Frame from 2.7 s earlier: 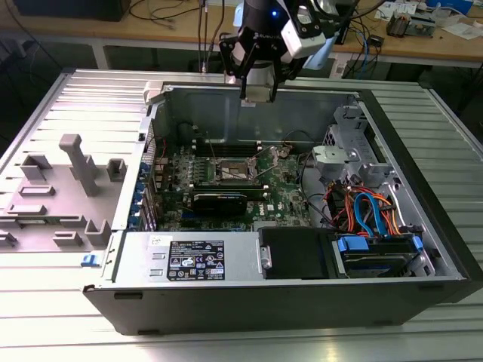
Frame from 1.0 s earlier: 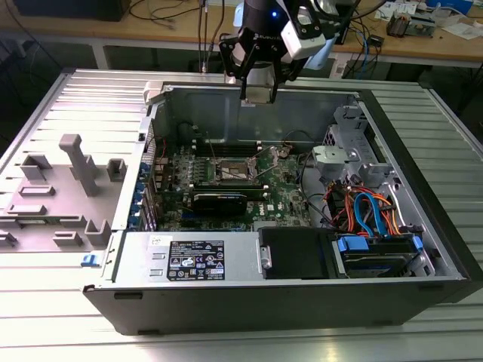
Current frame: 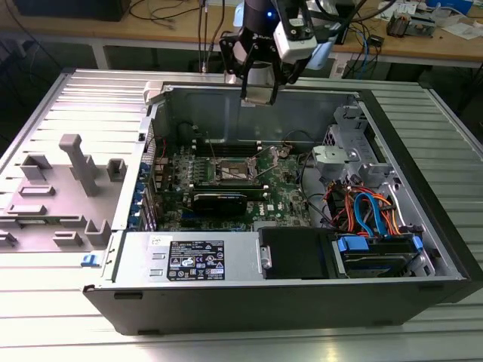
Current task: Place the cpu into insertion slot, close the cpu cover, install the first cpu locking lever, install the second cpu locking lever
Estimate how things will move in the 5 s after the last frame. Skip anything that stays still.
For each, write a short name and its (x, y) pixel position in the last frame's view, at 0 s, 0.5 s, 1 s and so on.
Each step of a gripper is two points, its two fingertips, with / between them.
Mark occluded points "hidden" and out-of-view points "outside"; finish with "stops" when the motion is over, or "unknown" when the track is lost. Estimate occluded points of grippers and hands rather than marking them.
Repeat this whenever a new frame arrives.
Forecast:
gripper: (270, 99)/(245, 95) (271, 100)/(246, 94) (271, 100)/(246, 94) (271, 102)/(246, 96) (272, 105)/(247, 99) (272, 107)/(247, 101) stops

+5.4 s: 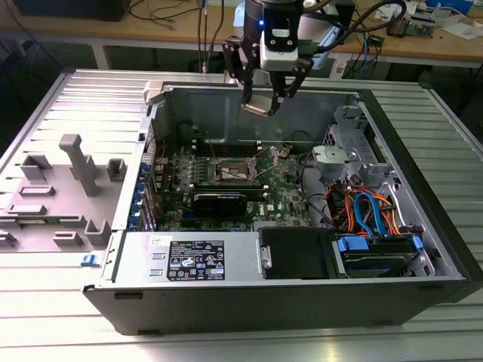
silver CPU chip: (260, 105) (260, 106) (260, 108) (260, 109) (260, 110) (260, 112) (260, 114) (260, 115) (260, 116) (259, 119) (259, 120)
gripper: (271, 110)/(248, 102) (271, 111)/(248, 102) (271, 113)/(248, 104) (271, 114)/(248, 105) (271, 116)/(249, 106) (270, 118)/(249, 107) (270, 120)/(250, 108) (269, 122)/(251, 110) (269, 123)/(251, 110) (269, 125)/(251, 113) (268, 127)/(251, 114)

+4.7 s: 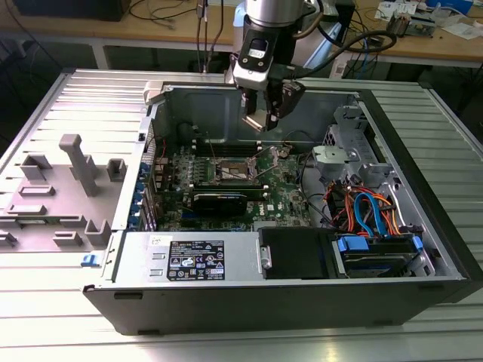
silver CPU chip: (259, 120) (259, 120) (259, 120) (258, 121) (256, 124) (256, 126) (256, 127) stops
gripper: (269, 126)/(251, 114) (268, 127)/(251, 114) (268, 127)/(251, 114) (268, 127)/(251, 115) (265, 131)/(249, 119) (265, 133)/(249, 120) stops

